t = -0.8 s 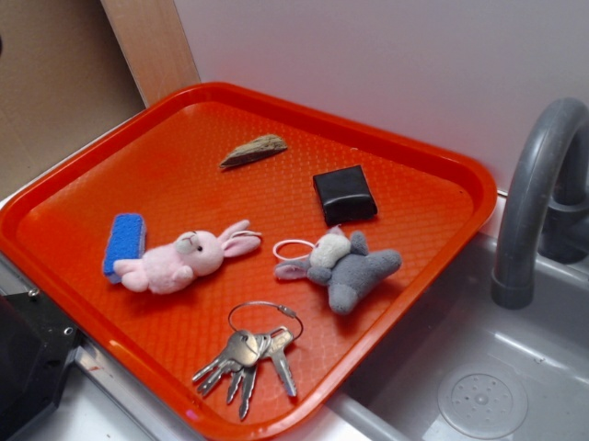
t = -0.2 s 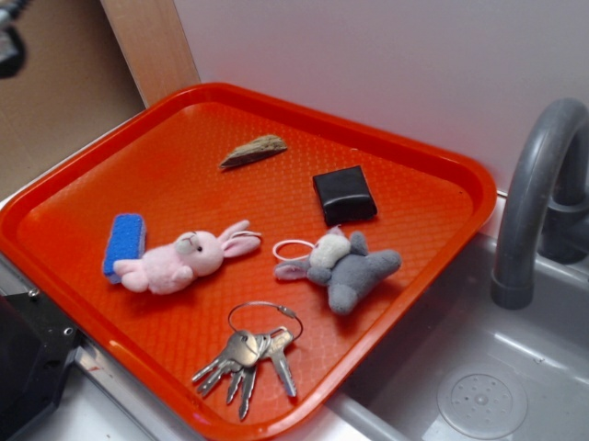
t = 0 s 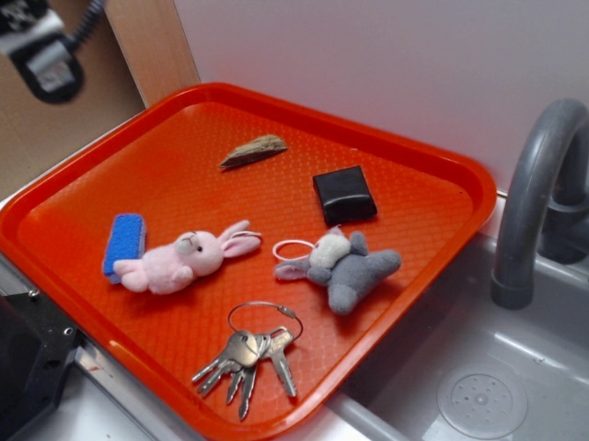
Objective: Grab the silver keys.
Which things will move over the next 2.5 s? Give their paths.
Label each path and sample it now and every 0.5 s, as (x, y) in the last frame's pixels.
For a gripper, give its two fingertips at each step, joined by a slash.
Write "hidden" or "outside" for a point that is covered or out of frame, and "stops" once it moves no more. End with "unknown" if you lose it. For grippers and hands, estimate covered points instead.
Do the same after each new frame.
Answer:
silver keys on wire ring: (252, 356) (252, 356) (252, 356) (251, 356) (251, 350) (251, 335)
robot's right gripper: (38, 41)/(62, 84) (176, 127)/(177, 208) (234, 226)/(242, 308) (274, 301)/(281, 380) (273, 321)/(276, 357) (263, 293)/(266, 313)

